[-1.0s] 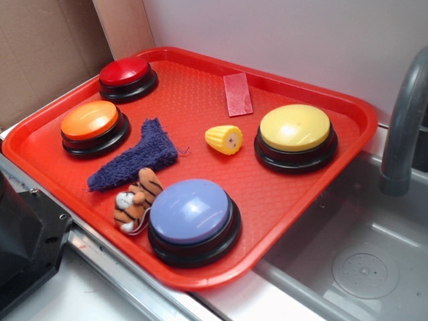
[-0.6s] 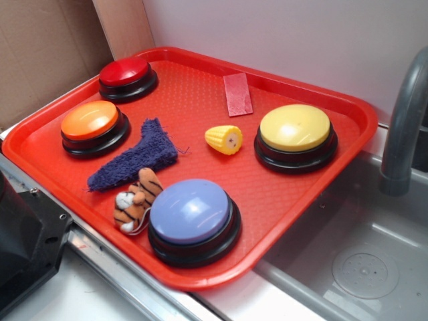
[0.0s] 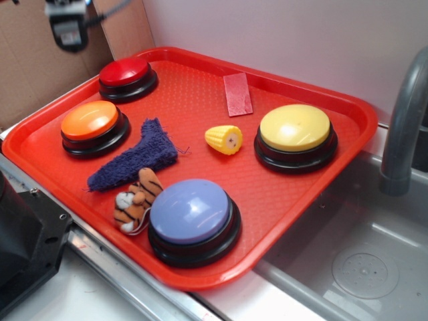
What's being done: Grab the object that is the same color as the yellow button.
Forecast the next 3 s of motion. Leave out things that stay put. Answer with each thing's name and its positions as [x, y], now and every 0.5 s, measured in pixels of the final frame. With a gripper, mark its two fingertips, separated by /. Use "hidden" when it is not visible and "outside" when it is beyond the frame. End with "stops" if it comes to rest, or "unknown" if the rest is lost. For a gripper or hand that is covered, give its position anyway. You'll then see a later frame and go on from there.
yellow toy corn piece: [224, 139] [224, 139] [224, 139] [224, 139] [224, 139] [238, 133] [217, 107]
robot's right gripper: [86, 9]/[85, 44] [176, 70]/[154, 107] [212, 97]/[191, 134] [236, 111]/[215, 146] [236, 133]/[211, 161] [237, 141]/[225, 161] [219, 132]/[212, 152]

